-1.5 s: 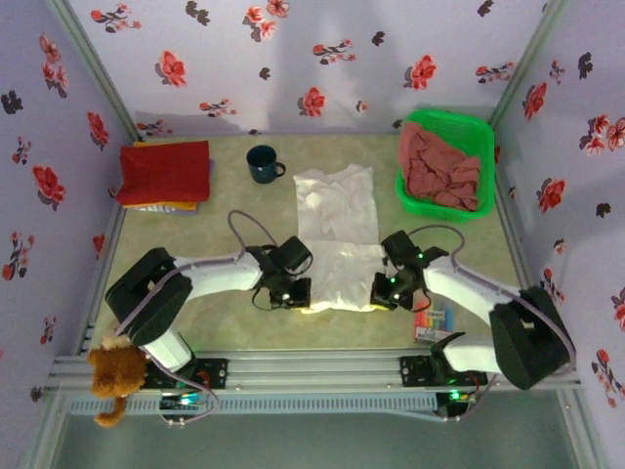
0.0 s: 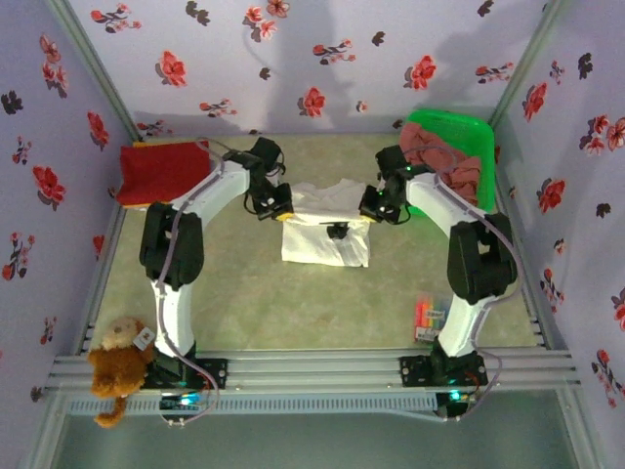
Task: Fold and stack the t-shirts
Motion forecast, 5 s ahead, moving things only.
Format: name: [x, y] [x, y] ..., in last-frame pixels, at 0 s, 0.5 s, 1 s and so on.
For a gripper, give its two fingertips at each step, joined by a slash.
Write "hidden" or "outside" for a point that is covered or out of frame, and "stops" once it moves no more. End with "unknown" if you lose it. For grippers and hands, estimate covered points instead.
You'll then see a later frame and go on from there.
white t-shirt with black print: [326, 225] [324, 213] [323, 212] [330, 239] [330, 266] [325, 244] [324, 239] [324, 237] [320, 244] [317, 234] [316, 237]
robot's left gripper: [289, 214]/[290, 214] [291, 194]/[292, 193] [286, 208]/[287, 208] [297, 284]/[298, 283] [294, 326]/[295, 326] [286, 278]/[287, 278] [278, 240]/[279, 239] [279, 229]/[280, 228] [270, 259]/[271, 258] [283, 209]/[284, 208] [283, 197]/[297, 187]
robot's right gripper: [364, 214]/[365, 214] [363, 198]/[363, 198] [364, 201]/[364, 201] [379, 295]/[380, 295] [385, 324]/[385, 324] [380, 279]/[381, 279] [373, 230]/[374, 231] [372, 226]/[373, 226] [369, 261]/[370, 262] [362, 214]/[362, 214] [352, 192]/[365, 199]

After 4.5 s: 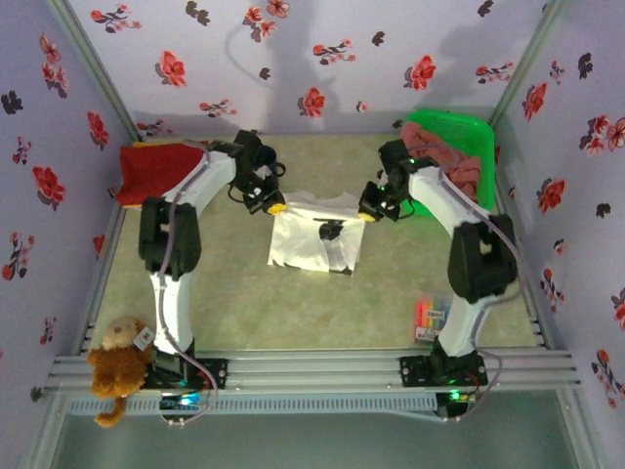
white t-shirt with black print: [317, 234] [316, 237] [315, 240] [314, 243] [316, 252] [318, 260] [318, 262] [318, 263] [322, 263] [326, 264] [332, 266]
robot's left gripper: [283, 209]/[284, 208] [283, 197]/[297, 186] [287, 210]/[299, 201] [282, 248]/[296, 239] [268, 264]/[285, 254] [287, 222]/[305, 216] [328, 205]/[338, 200] [354, 224]/[359, 221] [350, 233]/[354, 231] [346, 240]/[350, 238] [345, 241]/[350, 238]
robot's right gripper: [361, 213]/[362, 214] [352, 192]/[365, 199] [337, 213]/[350, 219] [333, 253]/[347, 258] [353, 243]/[370, 249] [359, 242]/[374, 246] [364, 238]/[371, 240] [365, 241]/[366, 242] [370, 228]/[371, 228] [364, 215]/[364, 215] [359, 224]/[360, 224]

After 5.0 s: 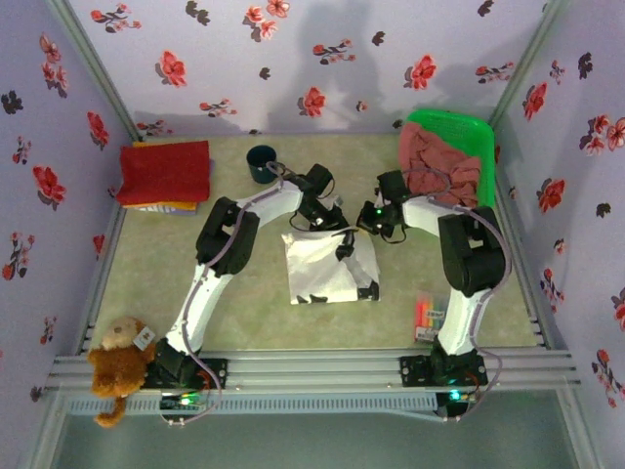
robot's left gripper: [345, 241]/[350, 239] [313, 223]/[328, 217] [276, 237]/[293, 234] [293, 229]/[303, 227] [287, 240]/[299, 236] [289, 225]/[290, 225] [279, 231]/[280, 231] [285, 227]/[285, 226] [273, 224]/[289, 217] [280, 239]/[298, 233] [271, 233]/[295, 227]
robot's right gripper: [360, 224]/[360, 224] [357, 225]/[358, 225] [357, 225]/[358, 225] [358, 225]/[358, 225] [358, 225]/[358, 225] [358, 225]/[358, 225] [360, 225]/[360, 225] [367, 223]/[368, 224] [366, 216]/[379, 222] [353, 236]/[366, 242] [359, 222]/[374, 229]

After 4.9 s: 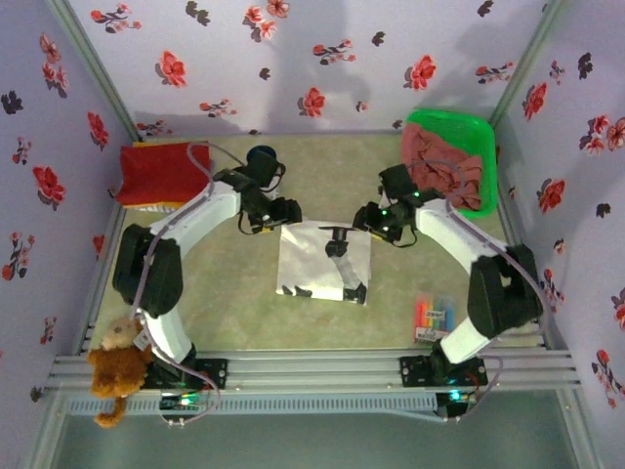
white t-shirt with black print: [323, 260] [323, 260] [323, 260] [323, 260] [323, 260] [325, 261] [333, 262] [310, 249] [264, 227] [218, 204] [209, 172]
robot's left gripper: [275, 226]/[298, 220] [270, 264]/[296, 259] [285, 262]/[310, 258] [286, 258]/[312, 258] [284, 252]/[311, 255] [288, 254]/[314, 258] [323, 259]/[323, 259] [287, 256]/[290, 257] [230, 228]/[233, 230] [200, 196]/[203, 198] [201, 161]/[204, 162]
robot's right gripper: [357, 225]/[371, 231] [367, 260]/[383, 267] [359, 267]/[374, 275] [353, 271]/[366, 279] [354, 271]/[366, 280] [354, 271]/[366, 280] [357, 270]/[369, 278] [379, 248]/[393, 256] [379, 253]/[393, 261] [378, 251]/[392, 260] [375, 243]/[390, 252]

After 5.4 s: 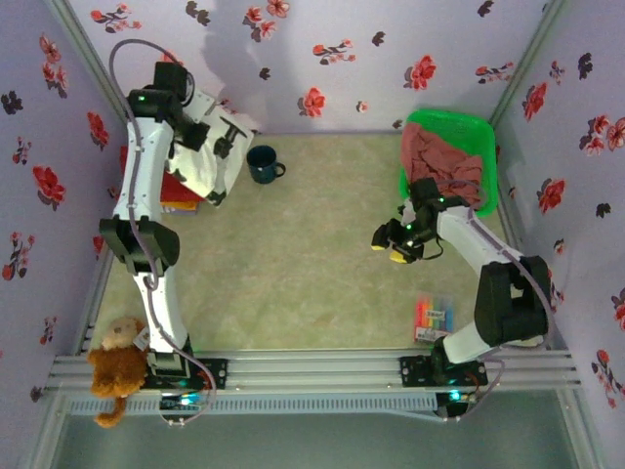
white t-shirt with black print: [209, 147] [188, 149] [173, 158] [168, 163] [164, 164] stops
robot's left gripper: [192, 137]/[196, 138] [174, 135]/[177, 136] [143, 153]/[146, 153] [140, 159]/[143, 160] [113, 166]/[146, 167] [112, 158]/[150, 162] [149, 210]/[187, 208] [166, 227]/[201, 225] [170, 223]/[203, 220] [173, 215]/[205, 212] [172, 216]/[205, 212]
robot's right gripper: [374, 245]/[389, 254] [374, 240]/[390, 248] [372, 229]/[387, 237] [365, 224]/[380, 234] [360, 224]/[375, 233] [358, 212]/[386, 227] [400, 201]/[435, 209] [435, 203]/[470, 214] [449, 203]/[482, 218] [430, 217]/[463, 227] [429, 213]/[462, 223]

